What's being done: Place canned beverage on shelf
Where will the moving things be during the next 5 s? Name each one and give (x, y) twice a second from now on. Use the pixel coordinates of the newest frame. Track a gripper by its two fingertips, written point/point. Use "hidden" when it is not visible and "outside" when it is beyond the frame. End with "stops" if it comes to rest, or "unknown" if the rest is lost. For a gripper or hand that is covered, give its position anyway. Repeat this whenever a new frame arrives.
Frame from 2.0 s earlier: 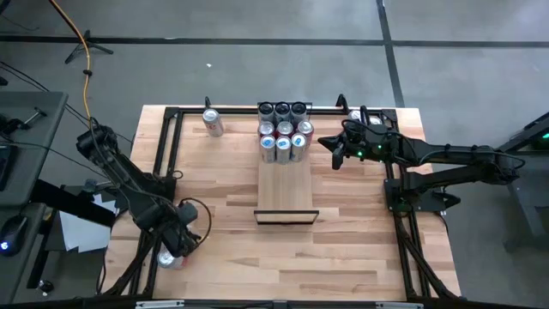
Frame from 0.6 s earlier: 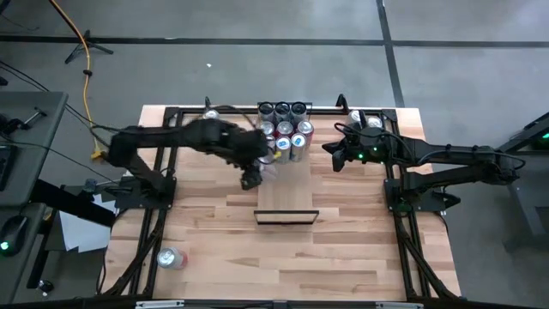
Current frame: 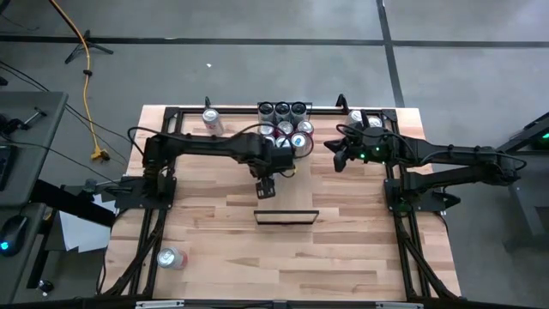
robot's left gripper: (264, 170)/(266, 183) (264, 169)/(267, 183) (265, 167)/(269, 183) (271, 154)/(275, 175) (261, 165)/(267, 188) (254, 179)/(260, 193) (255, 190)/(262, 192) (254, 191)/(254, 191) (265, 198)/(265, 198) (270, 194)/(270, 194) (272, 187)/(272, 187)

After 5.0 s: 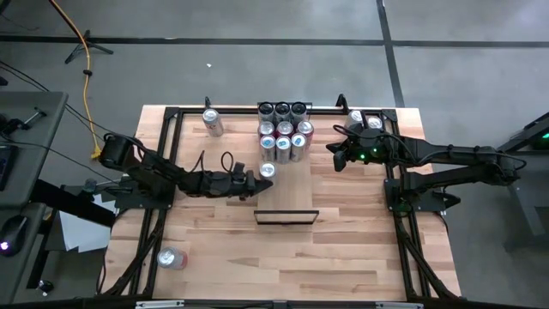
robot's left gripper: (272, 187)/(272, 187) (271, 180)/(271, 180) (271, 175)/(271, 175) (272, 181)/(272, 181) (246, 154)/(246, 154) (245, 140)/(245, 140) (245, 142)/(245, 142) (244, 137)/(245, 139) (243, 130)/(247, 146) (239, 123)/(246, 140) (203, 82)/(219, 88)
robot's right gripper: (326, 146)/(326, 146) (326, 146)/(326, 146) (326, 146)/(327, 146) (326, 146)/(326, 146) (322, 140)/(323, 140) (316, 151)/(316, 151) (315, 156)/(315, 156) stops

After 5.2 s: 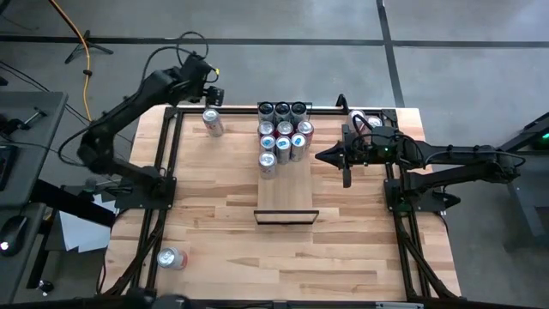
silver and red beverage can: (213, 123) (213, 123) (216, 124) (218, 124) (220, 124) (222, 126) (222, 122) (233, 139) (253, 157) (274, 174) (277, 183)
robot's left gripper: (197, 92)/(213, 95) (196, 107)/(211, 110) (203, 111)/(218, 112) (205, 116)/(220, 116) (211, 121)/(225, 120) (214, 121)/(223, 121) (210, 112)/(218, 112) (216, 139)/(221, 142) (238, 171)/(240, 177) (263, 163)/(266, 174) (273, 178)/(275, 189)

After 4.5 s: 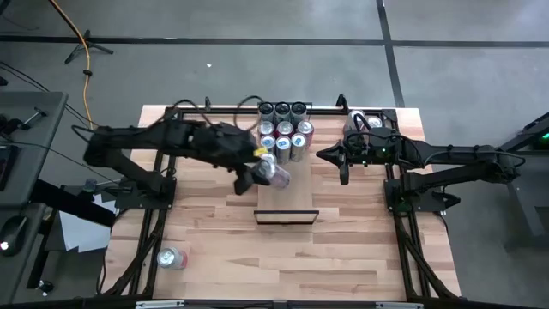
silver and red beverage can: (274, 174) (277, 183) (280, 190) (281, 196) stops
robot's left gripper: (263, 163)/(266, 174) (273, 178)/(275, 189) (278, 183)/(280, 195) (280, 188)/(280, 200) (281, 188)/(282, 200) (281, 188)/(282, 202) (281, 187)/(282, 203) (289, 175)/(291, 193) (270, 171)/(276, 187) (251, 197)/(254, 197) (255, 200)/(255, 200)

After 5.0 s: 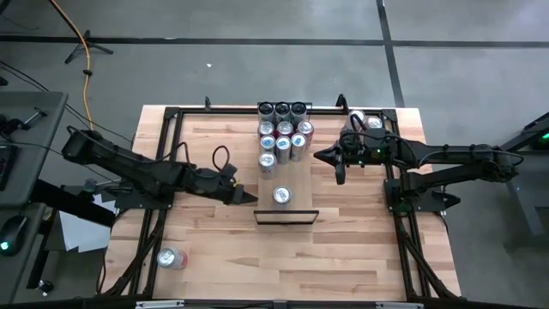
silver and red beverage can: (281, 197) (281, 197) (281, 197) (281, 197) (281, 197) (282, 197) (285, 194) (288, 189) (289, 188) stops
robot's left gripper: (255, 200)/(255, 200) (255, 200)/(255, 200) (255, 197)/(255, 197) (266, 202)/(266, 202) (269, 204)/(269, 204) (274, 208)/(274, 208) (276, 201)/(276, 201) (276, 193)/(276, 193) (255, 170)/(255, 170) (246, 162)/(246, 162) (246, 162)/(246, 162)
robot's right gripper: (314, 155)/(314, 155) (314, 155)/(314, 155) (315, 151)/(315, 151) (315, 152)/(315, 152) (316, 153)/(316, 153) (316, 153)/(316, 153) (316, 153)/(316, 153) (316, 156)/(316, 156) (311, 190)/(311, 190) (295, 200)/(295, 200) (291, 197)/(291, 197)

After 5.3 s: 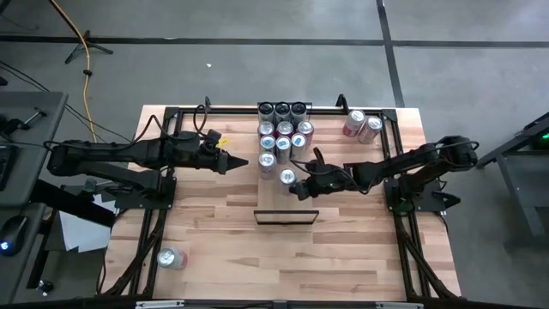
silver and red beverage can: (287, 181) (286, 173) (286, 171) stops
robot's left gripper: (246, 162)/(246, 162) (246, 162)/(246, 162) (247, 160)/(247, 160) (247, 160)/(247, 160) (247, 162)/(247, 162) (234, 150)/(234, 150) (235, 139)/(235, 139) (235, 139)/(235, 139) (235, 139)/(235, 139) (234, 137)/(234, 137) (233, 133)/(233, 133)
robot's right gripper: (290, 190)/(290, 190) (288, 187)/(288, 187) (284, 186)/(284, 186) (285, 177)/(285, 177) (285, 184)/(285, 184) (321, 160)/(321, 160) (327, 149)/(327, 149) stops

